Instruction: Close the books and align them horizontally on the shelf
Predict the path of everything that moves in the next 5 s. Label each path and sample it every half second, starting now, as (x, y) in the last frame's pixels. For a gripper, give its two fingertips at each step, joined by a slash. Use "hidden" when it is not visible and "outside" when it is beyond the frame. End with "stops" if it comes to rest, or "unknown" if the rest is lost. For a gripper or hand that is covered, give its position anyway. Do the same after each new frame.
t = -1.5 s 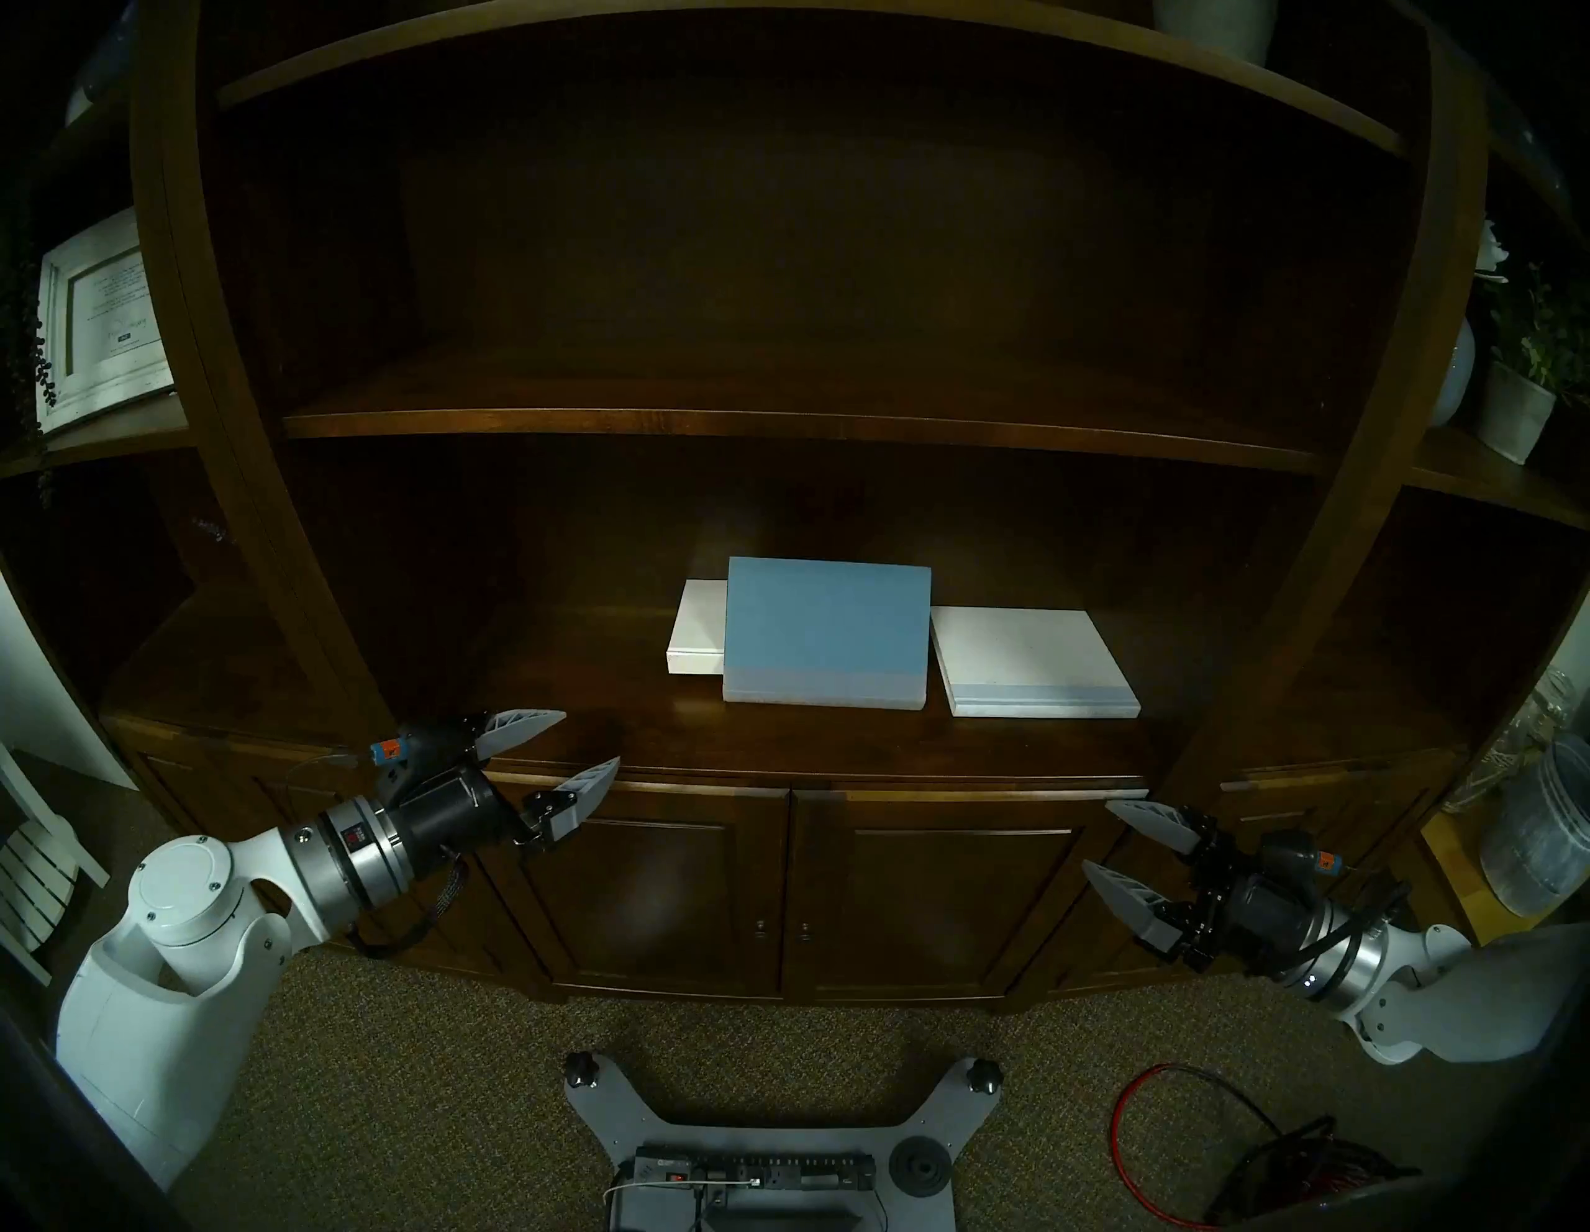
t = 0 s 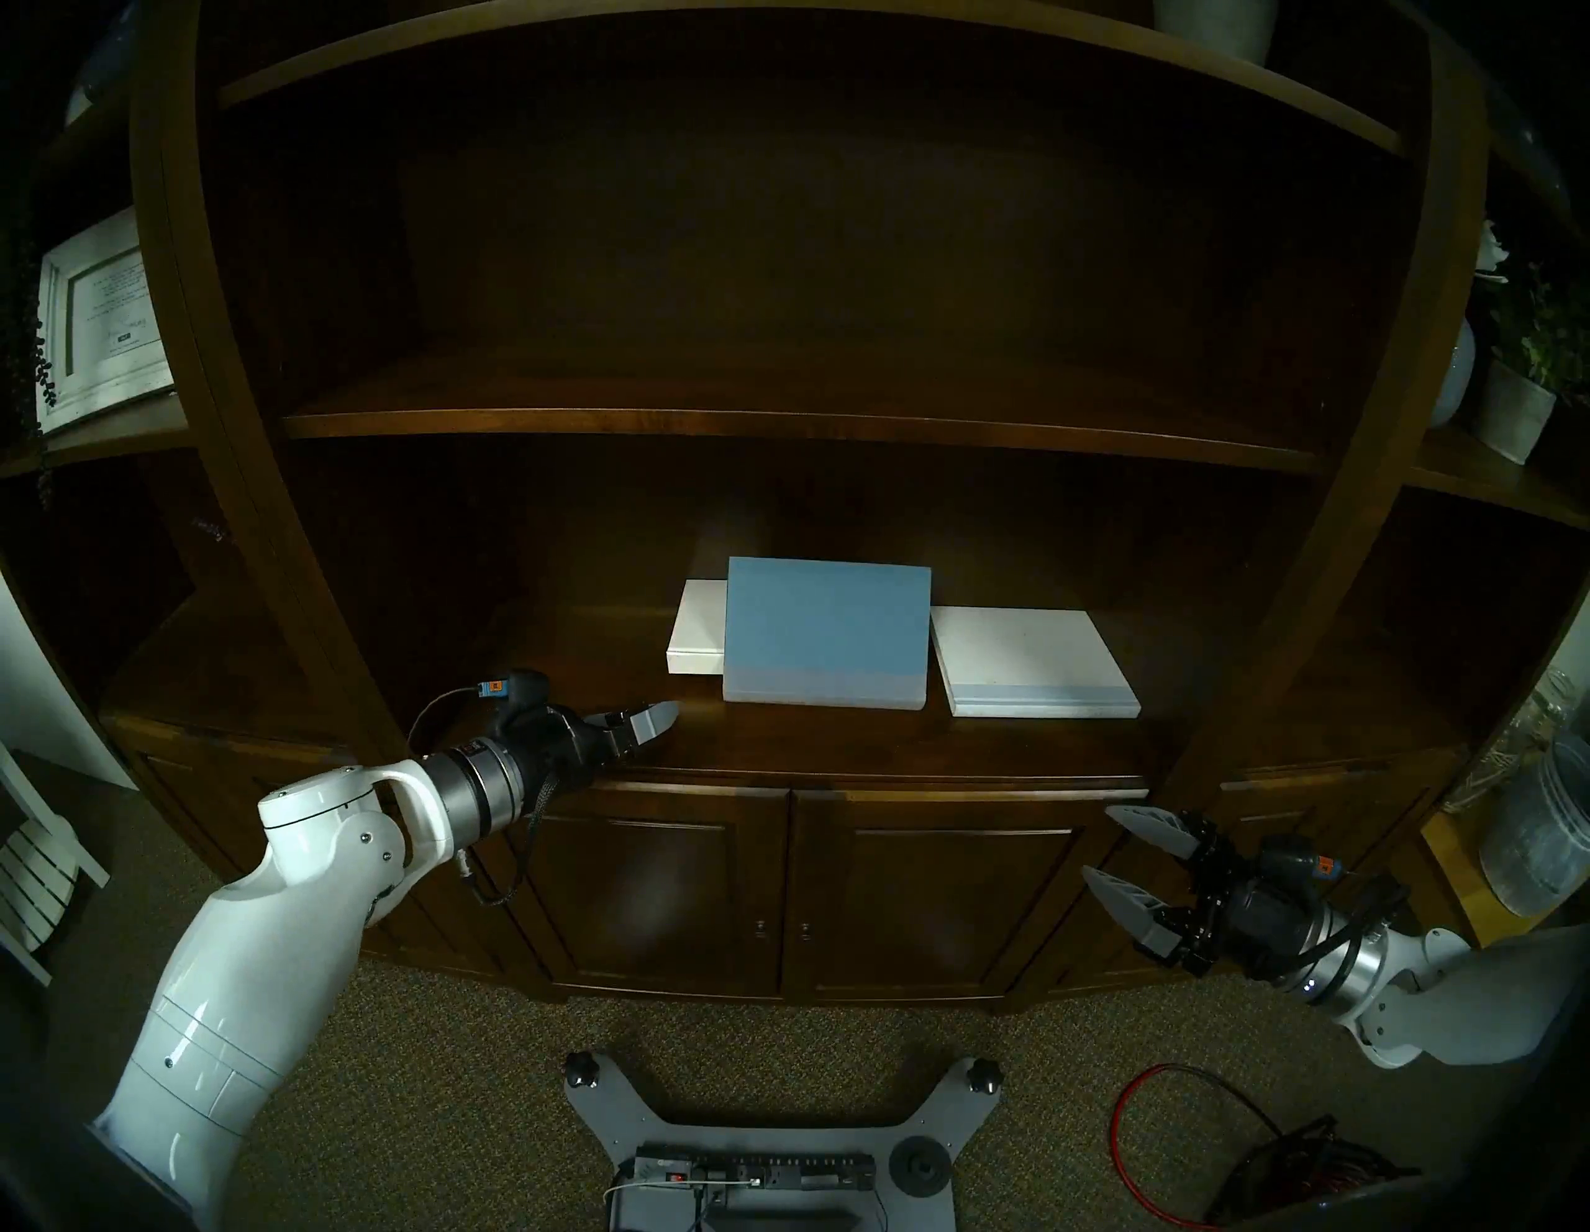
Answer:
left gripper: (676, 703)/(666, 720) (693, 678)/(679, 699) (702, 653)/(687, 680) (711, 637)/(695, 668) (713, 634)/(698, 661) (715, 631)/(702, 655) (679, 628)/(677, 642) (633, 623)/(643, 627) (605, 621)/(621, 618) (616, 611)/(631, 608) (650, 574)/(667, 571)

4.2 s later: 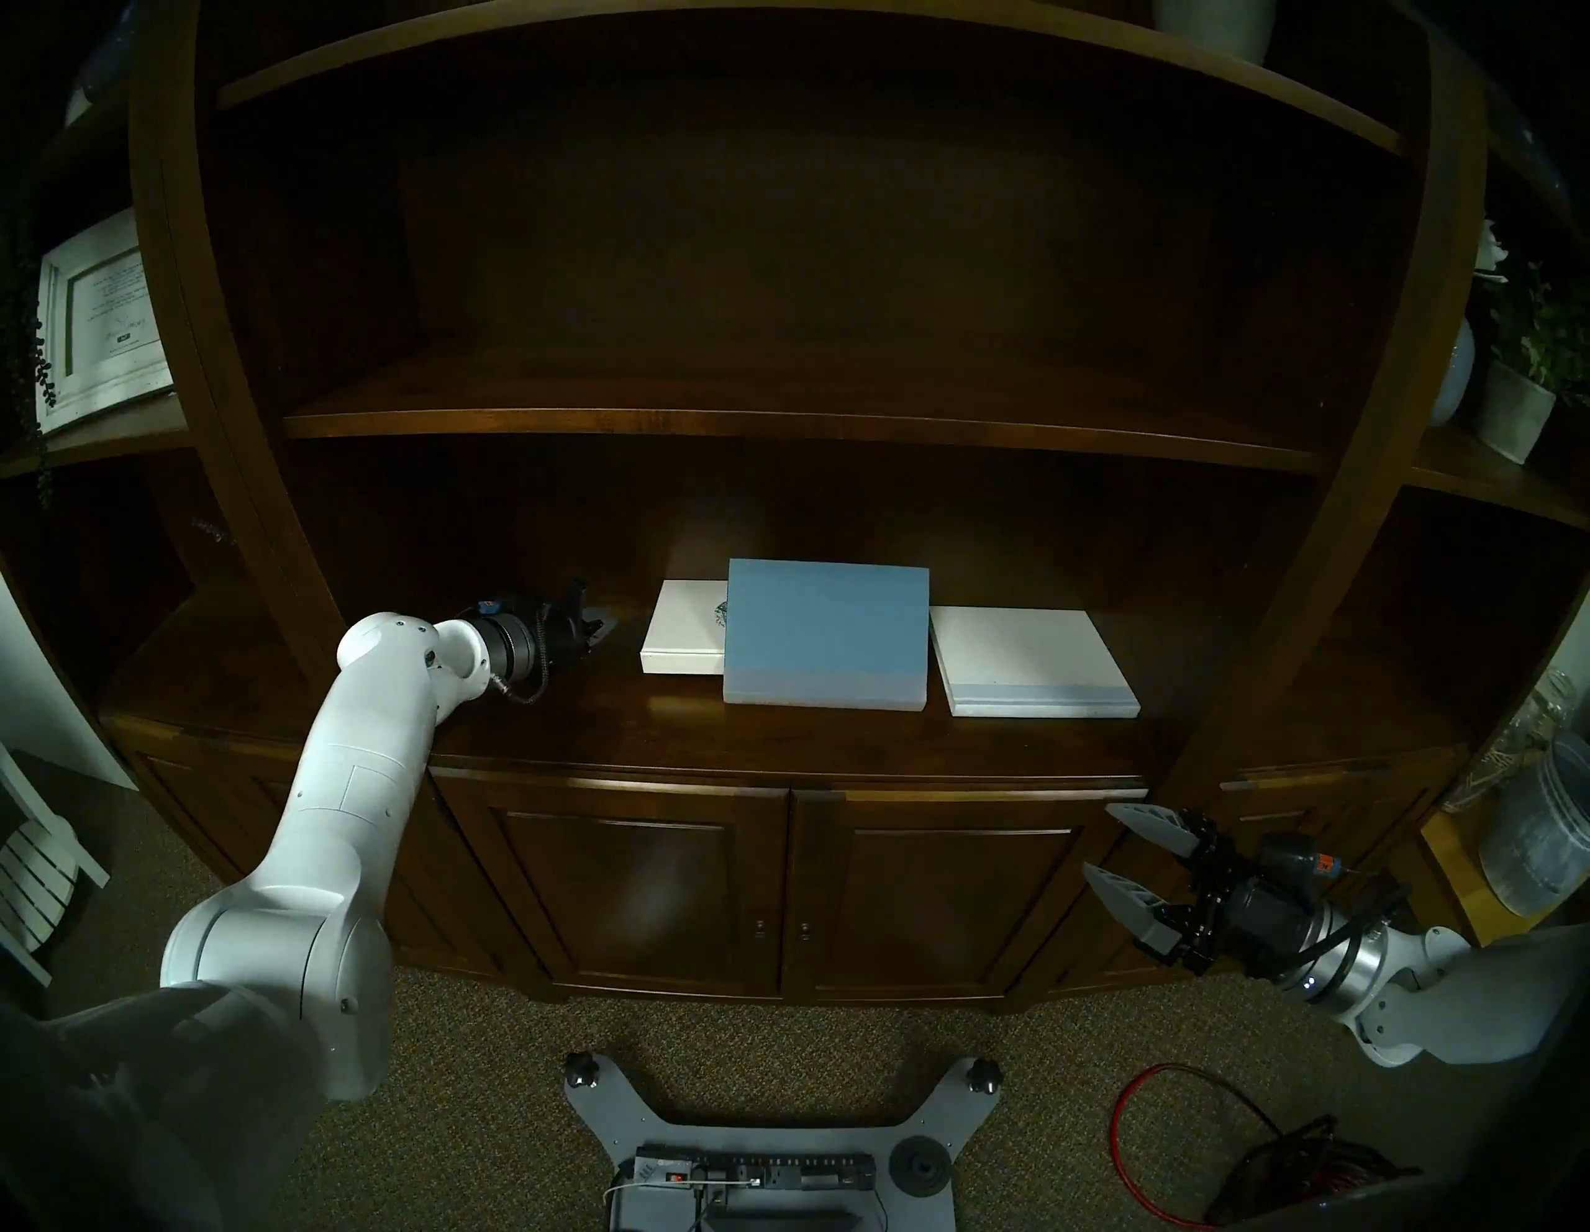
left gripper: (604, 621)/(619, 618) (624, 604)/(639, 601) (668, 554)/(686, 551) (691, 572)/(691, 584) (714, 590)/(697, 616) (725, 607)/(699, 645) (719, 623)/(697, 667) (713, 639)/(694, 689) (711, 635)/(694, 688) (713, 616)/(696, 671) (713, 628)/(697, 669)

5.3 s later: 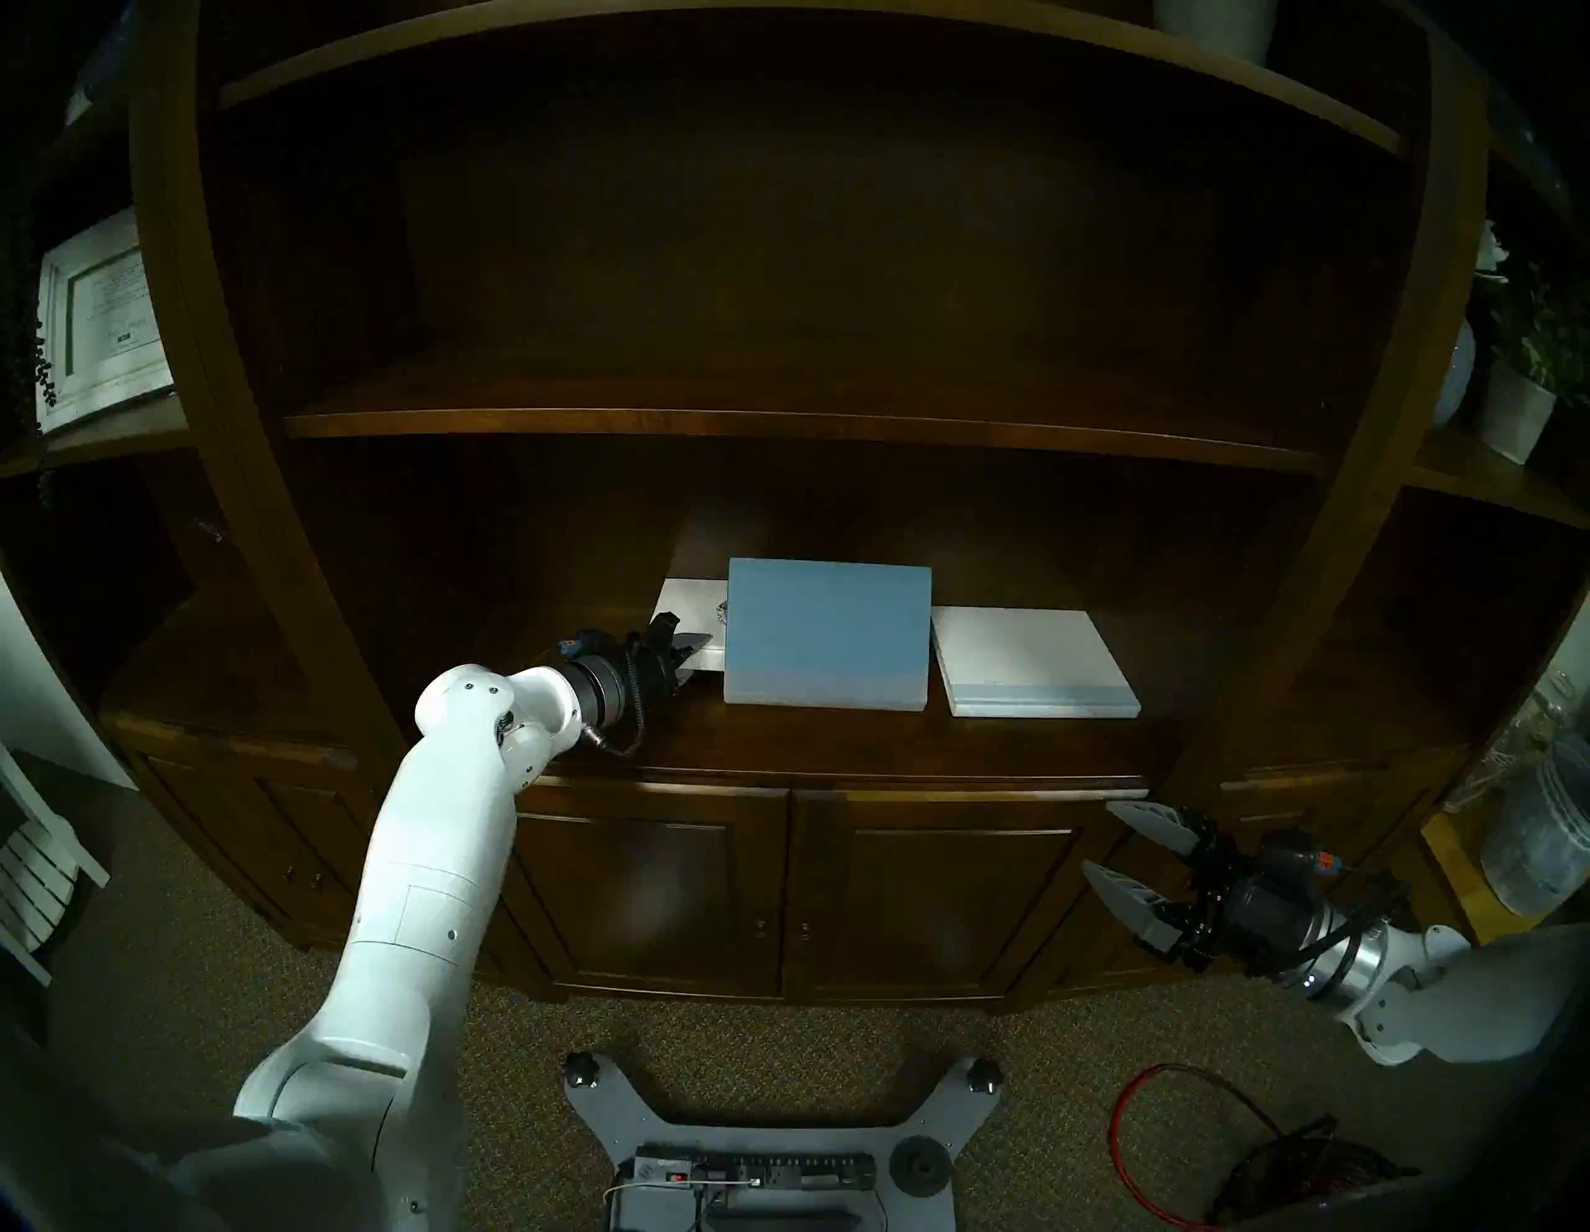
white book with black drawing: (740, 626) (708, 623) (639, 626) (611, 623) (636, 616) (636, 616) (635, 626) (634, 636) stops
left gripper: (713, 636)/(698, 668) (676, 633)/(663, 663) (599, 623)/(586, 653) (569, 581)/(552, 651) (601, 571)/(584, 631) (601, 574)/(584, 631) (605, 586)/(580, 639) (609, 599)/(576, 648) (614, 611)/(571, 656) (663, 659)/(648, 682) (685, 707)/(680, 722)

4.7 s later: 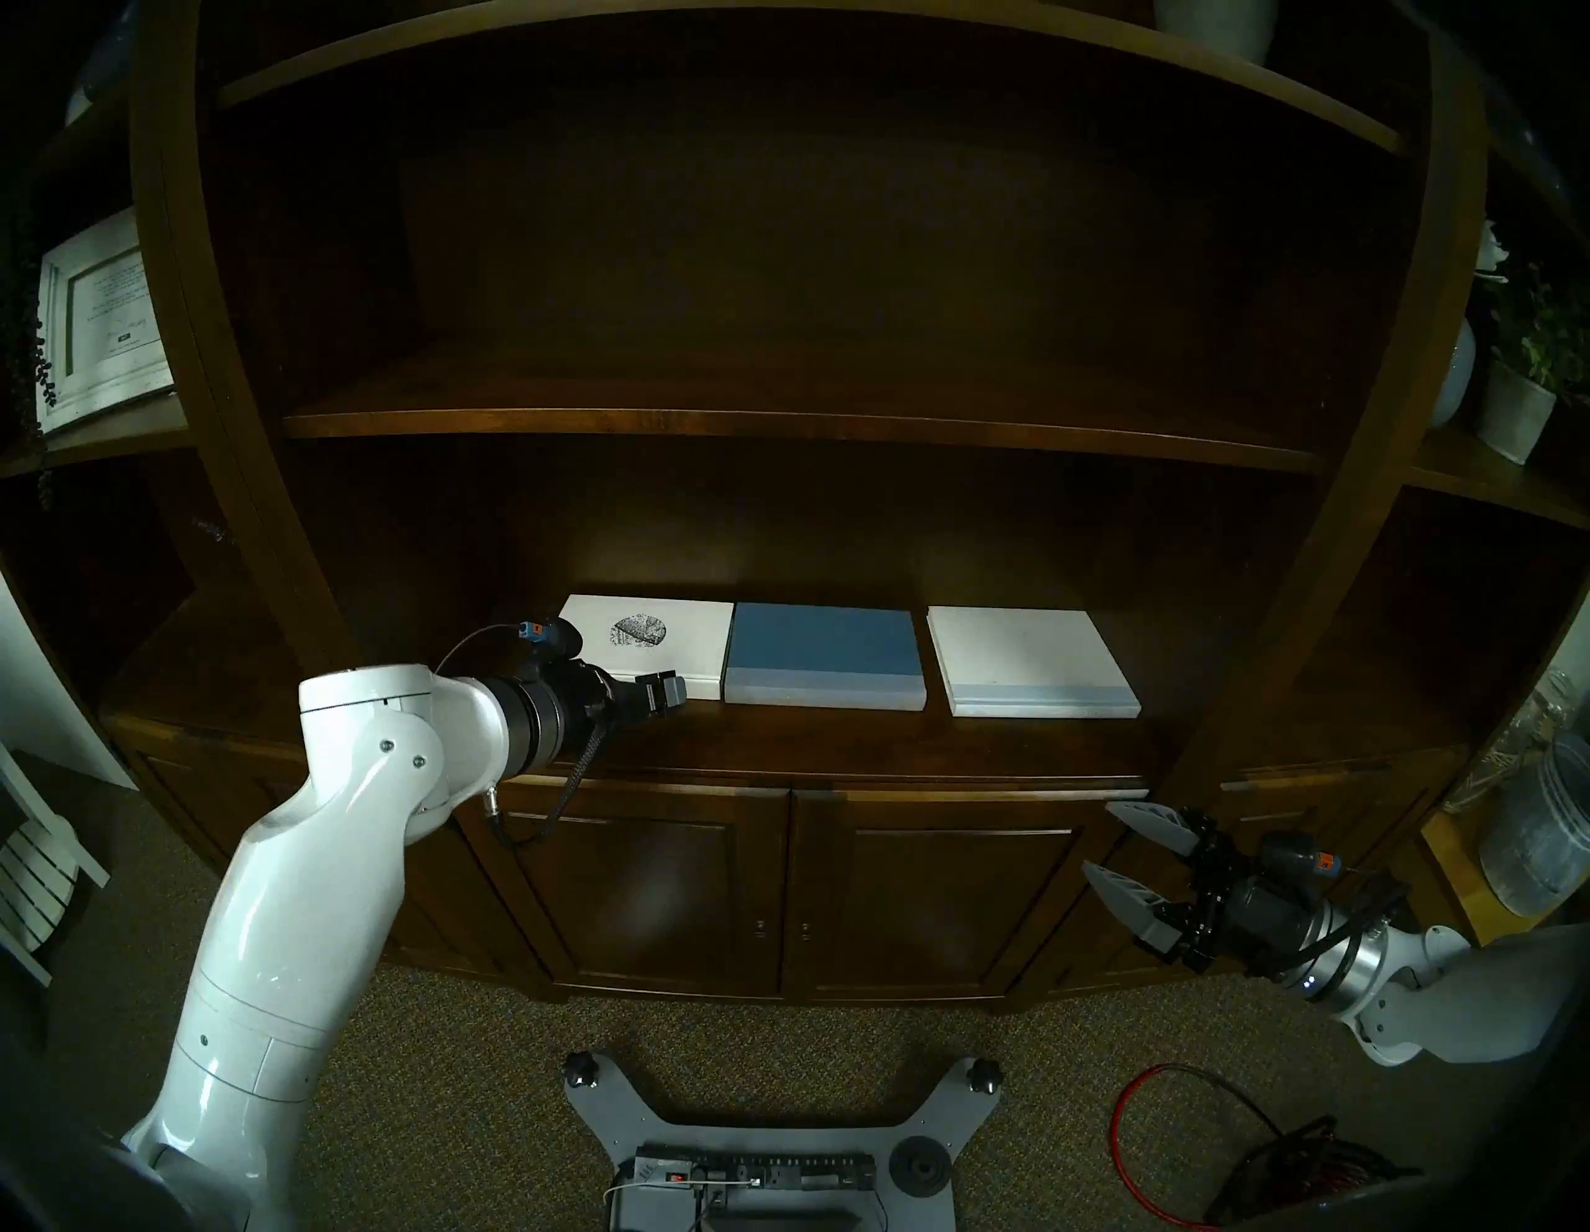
left gripper: (683, 678)/(678, 693) (686, 727)/(681, 742) (680, 732)/(675, 747) (675, 713)/(670, 727) (672, 688)/(667, 701) (675, 688)/(670, 700) (648, 693)/(673, 711) (617, 698)/(670, 722) (584, 700)/(639, 730) (551, 702)/(608, 739) (523, 706)/(583, 749)

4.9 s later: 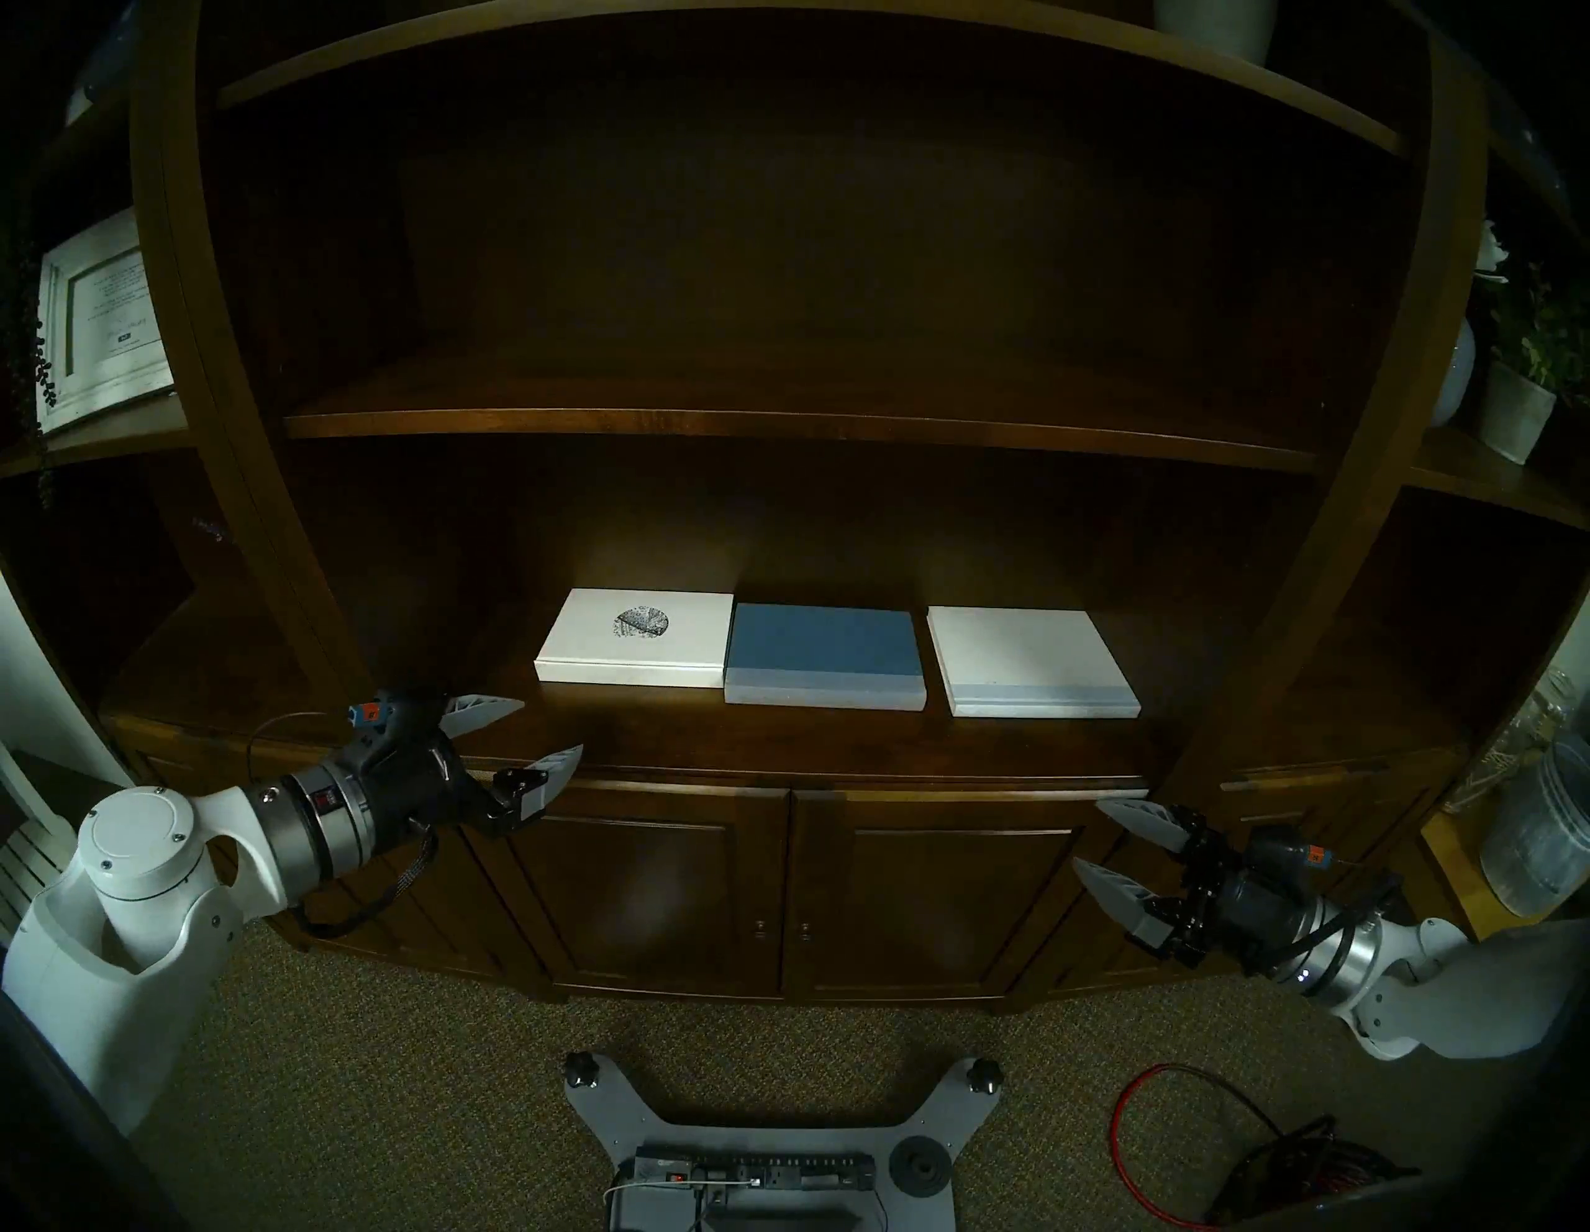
white book with black drawing: (639, 636) (639, 636) (639, 636) (639, 636) (639, 636) (639, 636) (639, 636) (639, 636) (639, 636) (619, 636) (604, 636)
blue book: (825, 653) (825, 653) (825, 653) (825, 653) (825, 653) (825, 653) (825, 653) (825, 653) (820, 645) (800, 639) (788, 638)
left gripper: (524, 703)/(584, 745) (520, 716)/(578, 762) (517, 730)/(572, 780) (514, 738)/(569, 791) (514, 741)/(569, 795) (516, 744)/(569, 797) (517, 745)/(569, 799) (517, 746)/(569, 800) (517, 748)/(569, 802) (515, 739)/(566, 797) (513, 733)/(563, 792)
right gripper: (1093, 800)/(1071, 859) (1045, 780)/(1016, 826) (998, 760)/(962, 793) (950, 754)/(908, 776) (903, 764)/(854, 782) (886, 763)/(831, 777) (891, 747)/(836, 759) (886, 722)/(829, 733) (862, 696)/(806, 709) (842, 688)/(791, 697) (835, 696)/(785, 708)

